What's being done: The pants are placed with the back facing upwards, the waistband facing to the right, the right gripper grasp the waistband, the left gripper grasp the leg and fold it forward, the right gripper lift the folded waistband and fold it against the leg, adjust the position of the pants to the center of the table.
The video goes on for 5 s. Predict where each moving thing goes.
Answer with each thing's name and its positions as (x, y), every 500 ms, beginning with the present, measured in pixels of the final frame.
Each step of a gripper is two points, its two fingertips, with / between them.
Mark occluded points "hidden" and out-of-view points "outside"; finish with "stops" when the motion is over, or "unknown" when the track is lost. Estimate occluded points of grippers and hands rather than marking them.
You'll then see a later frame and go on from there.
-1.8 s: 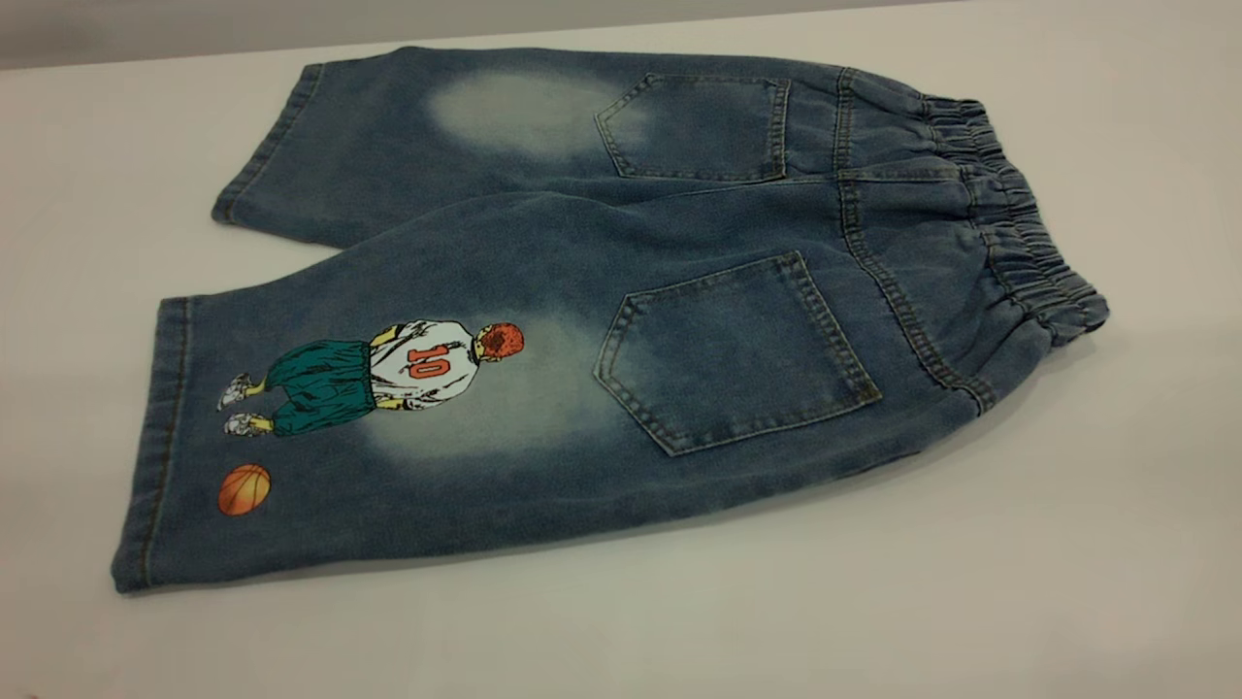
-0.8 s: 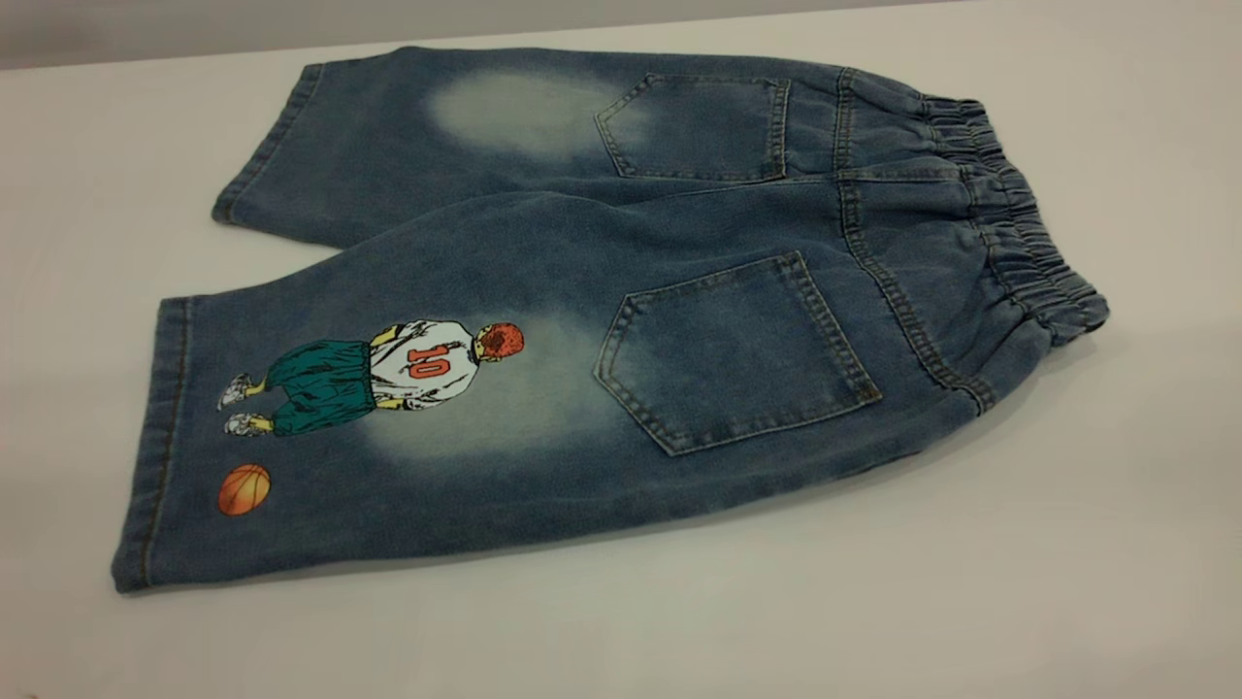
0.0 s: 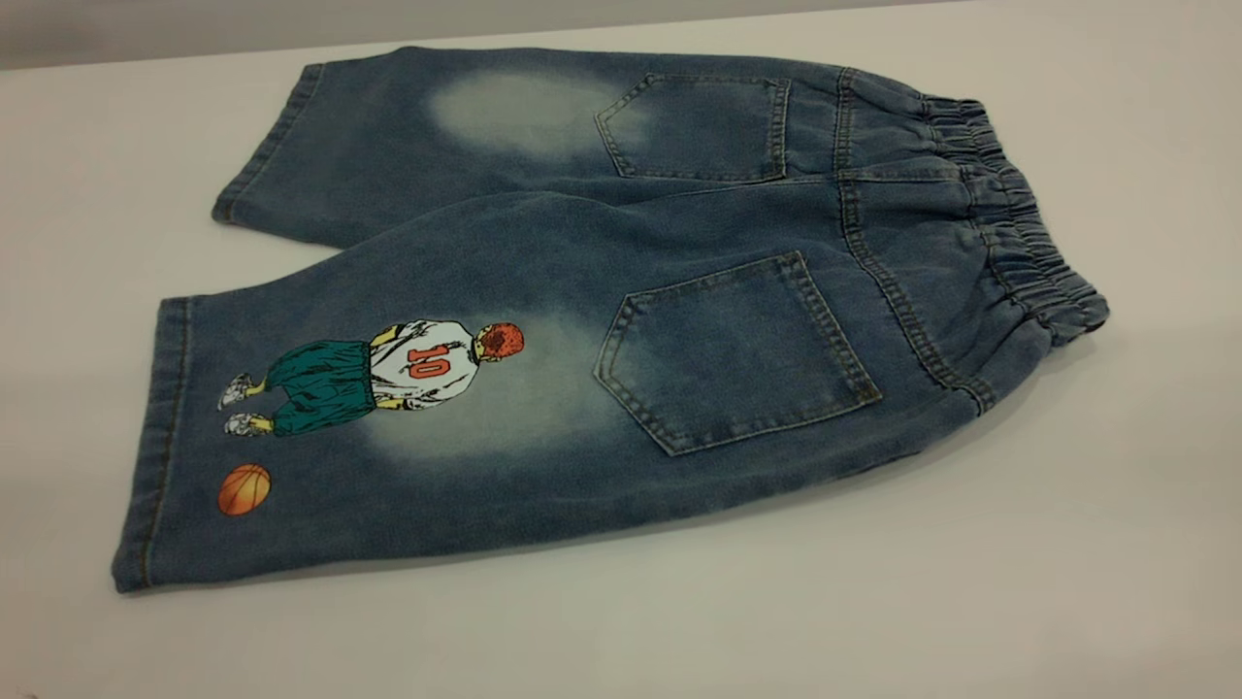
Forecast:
robot's left gripper: outside outside outside outside (42, 477)/(105, 485) (65, 510)/(127, 518) (55, 528)/(118, 537) (31, 576)/(97, 584) (18, 600)/(83, 611) (38, 629)/(101, 641) (33, 637)/(96, 649)
robot's right gripper: outside outside outside outside (1177, 259)/(1224, 263) (1100, 297)/(1140, 297) (1096, 334)/(1149, 328) (1097, 353)/(1151, 346) (1093, 349)/(1148, 343) (1092, 337)/(1147, 330) (1092, 357)/(1146, 350)

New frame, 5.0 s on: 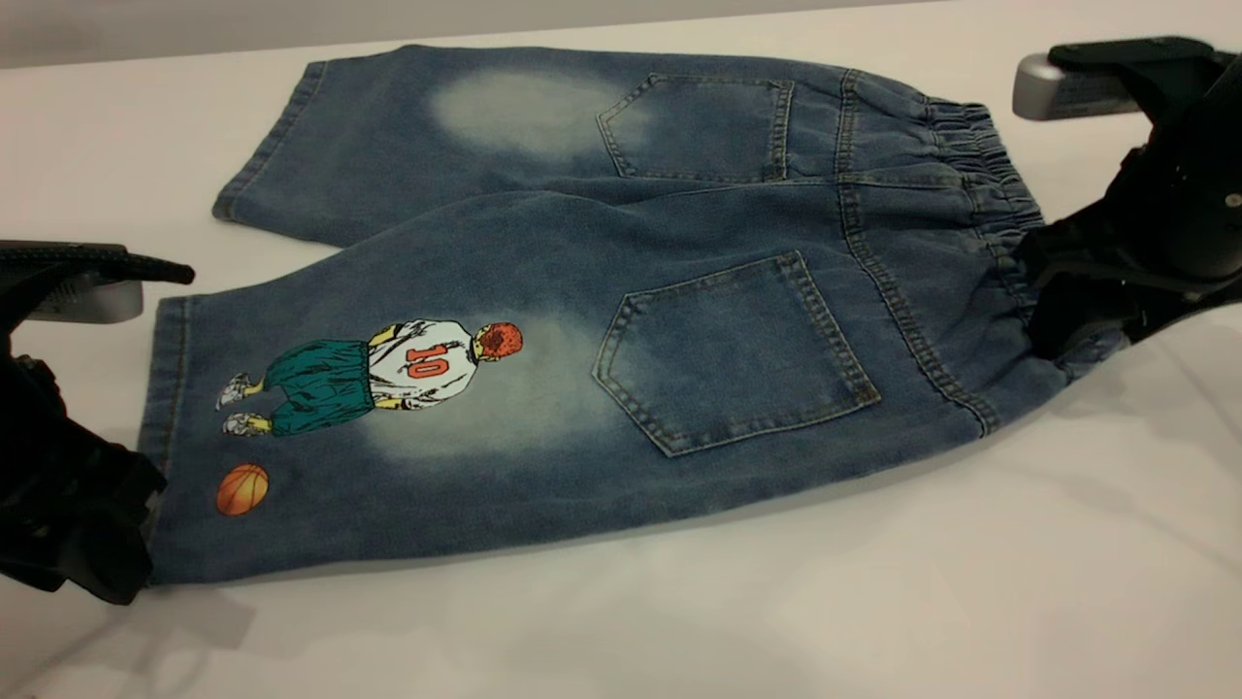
blue denim pants: (592, 309) (596, 309) (596, 309) (596, 309) (596, 309) (596, 309) (597, 311) (594, 331) (600, 348) (606, 287) (602, 195)
robot's left gripper: (34, 637)/(96, 649) (48, 638)/(82, 645) (64, 638)/(65, 638) (48, 563)/(92, 577) (48, 581)/(114, 602) (74, 595)/(134, 619) (118, 622)/(167, 653) (125, 650)/(133, 655) (63, 610)/(69, 614) (7, 204)/(14, 207) outside
robot's right gripper: (1092, 363)/(1145, 357) (1113, 361)/(1120, 360) (1113, 364)/(1119, 363) (1112, 367)/(1119, 366) (1112, 367)/(1119, 366) (1109, 364)/(1116, 364) (1109, 368)/(1116, 367) (1110, 388)/(1117, 388) (1131, 443)/(1137, 443) (1148, 316)/(1156, 318) (1040, 197)/(1048, 201)

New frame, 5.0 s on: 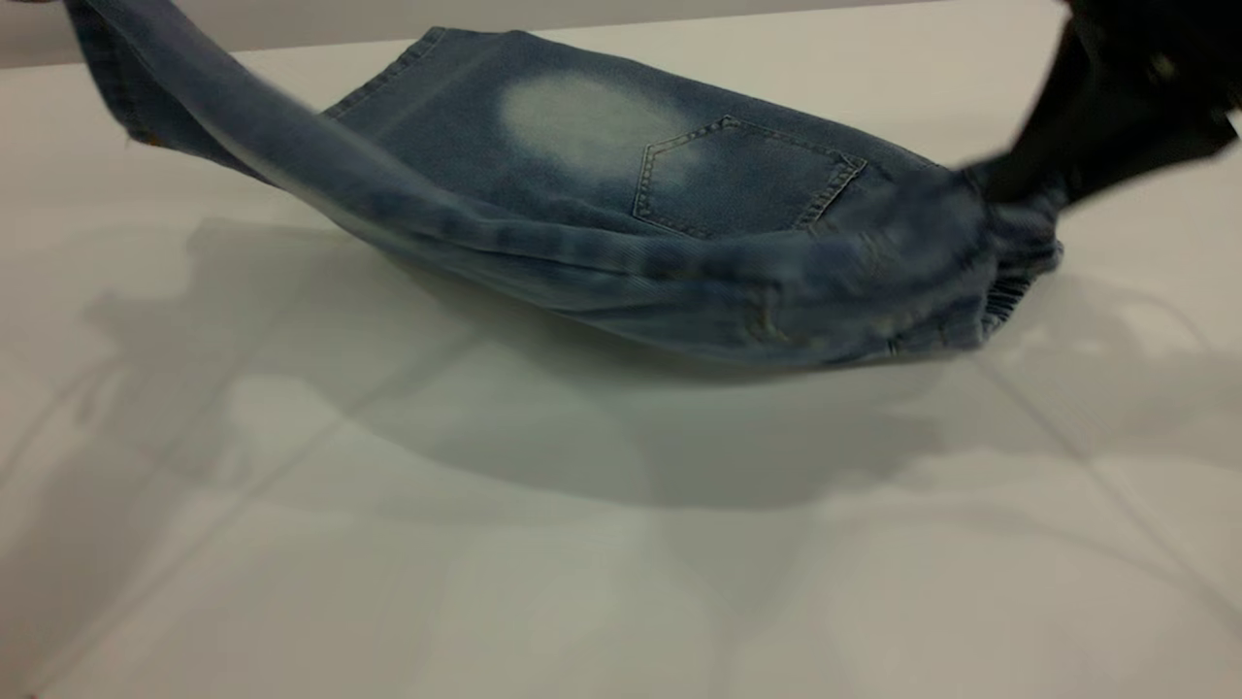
blue denim pants: (602, 198) (611, 166) (631, 144) (626, 146) (622, 149) (617, 151) (617, 151) (617, 151) (617, 152) (629, 166) (644, 183)
robot's left gripper: outside outside outside (275, 3)/(280, 6) (275, 3)/(280, 6) (275, 3)/(280, 6) outside/(284, 2) outside outside outside outside
robot's right gripper: (1050, 216)/(1058, 220) (1016, 129)/(1022, 135) (1061, 81)/(1065, 88) (1057, 68)/(1062, 76) (1053, 41)/(1064, 65) (1043, 16)/(1066, 67) (1031, 16)/(1055, 68) (1019, 15)/(1045, 68) (1013, 15)/(1039, 67) (1001, 1)/(1026, 54) (1032, 88)/(1067, 134)

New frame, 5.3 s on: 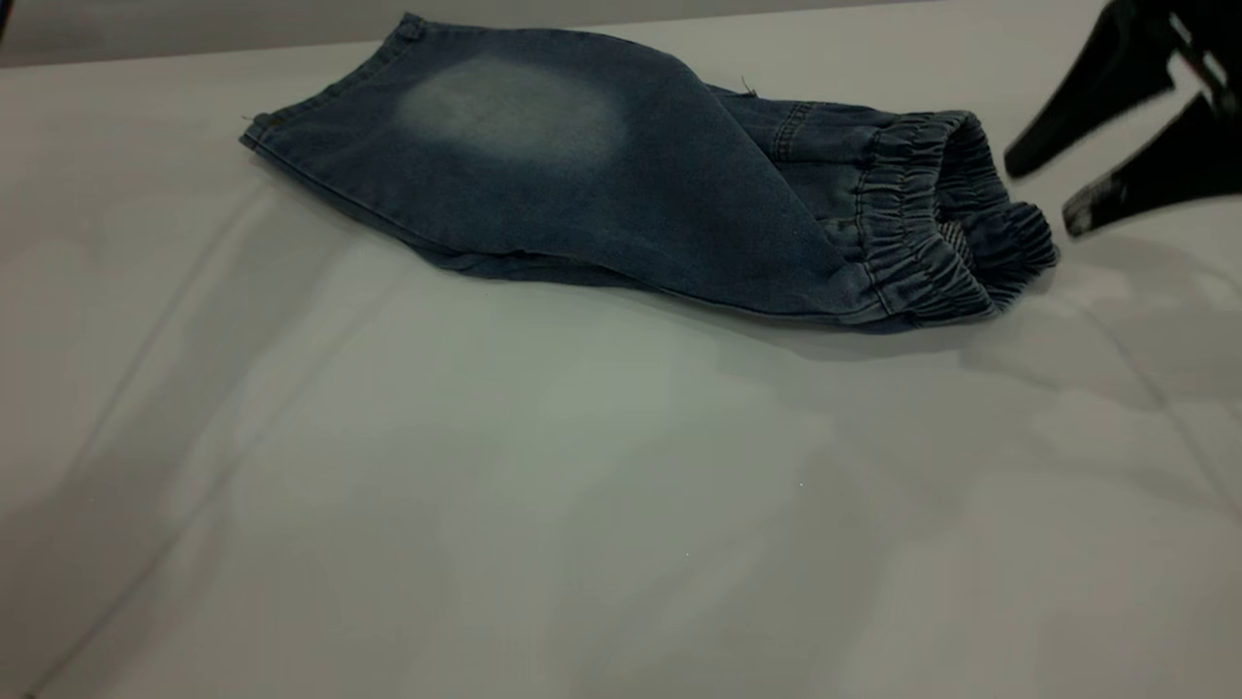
blue denim pants: (644, 183) (644, 183) (644, 183) (644, 183) (644, 182) (641, 176) (637, 167) (637, 167) (637, 167) (633, 164) (624, 157)
robot's right gripper: (1058, 188)/(1099, 227) (956, 193)/(995, 239) (904, 248)/(966, 323) (879, 267)/(928, 349) (879, 281)/(927, 360) (885, 237)/(932, 310) (950, 208)/(989, 289) (950, 195)/(988, 276) (941, 208)/(970, 276) (943, 225)/(970, 284) (963, 252)/(967, 260)

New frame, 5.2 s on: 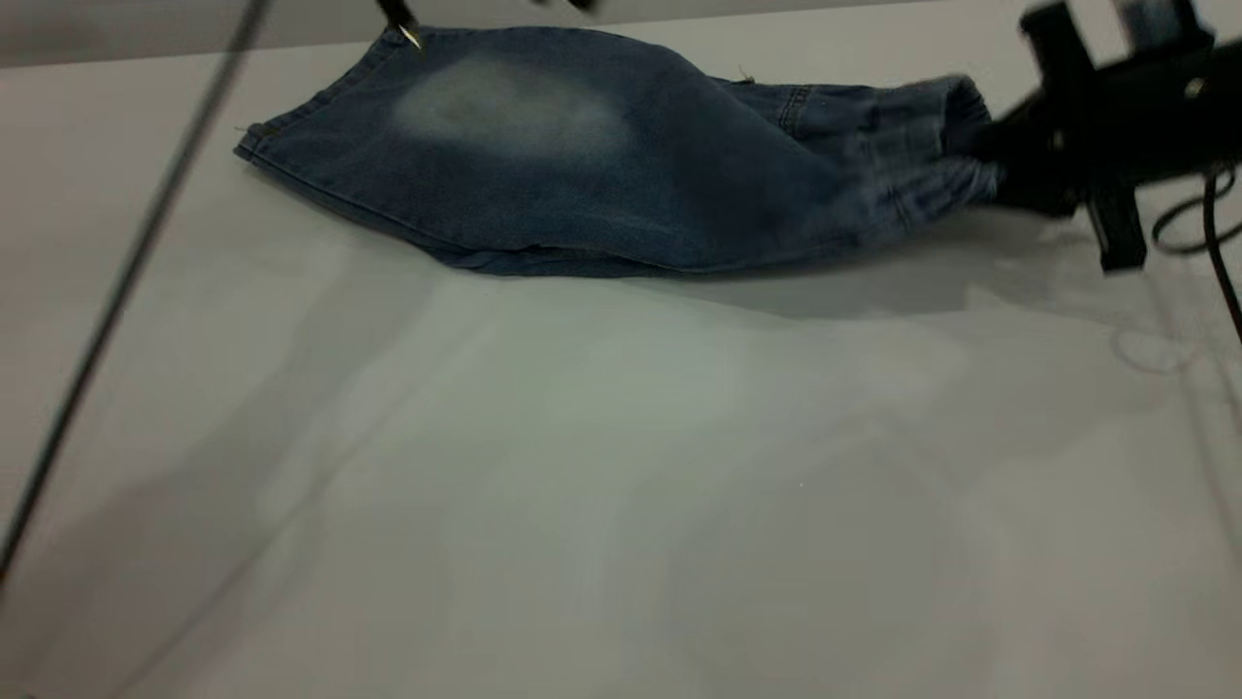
blue denim pants: (621, 155) (668, 156) (695, 169) (712, 177) (699, 179) (730, 187) (725, 197) (693, 209) (661, 218) (644, 228) (640, 233)
robot's left gripper: (556, 22)/(594, 28) (763, 252)/(801, 266) (825, 243)/(864, 258) (656, 187)/(688, 205) (673, 253)/(705, 272) (697, 266)/(729, 285) (558, 65)/(592, 81) outside outside outside outside
robot's right gripper: (960, 188)/(963, 198) outside outside outside outside outside outside outside (587, 49)/(599, 54) (508, 60)/(569, 87) (494, 57)/(562, 88)

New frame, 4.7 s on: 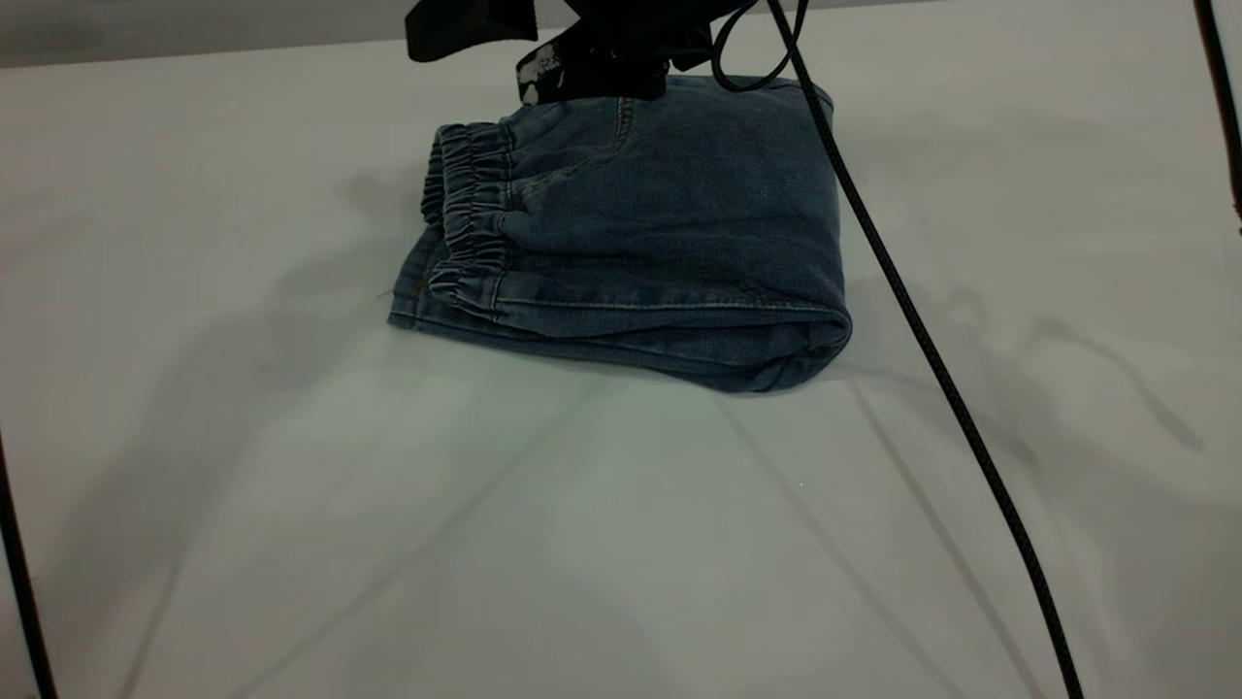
blue denim pants: (640, 233) (640, 233) (640, 233) (640, 233) (635, 249) (631, 297) stops
robot's right gripper: (477, 44)/(550, 80) (472, 40)/(539, 66) (625, 48)/(697, 55) (647, 155)/(714, 166) (638, 250)/(703, 258) (637, 307)/(690, 298) (640, 143)/(697, 131) outside outside stops

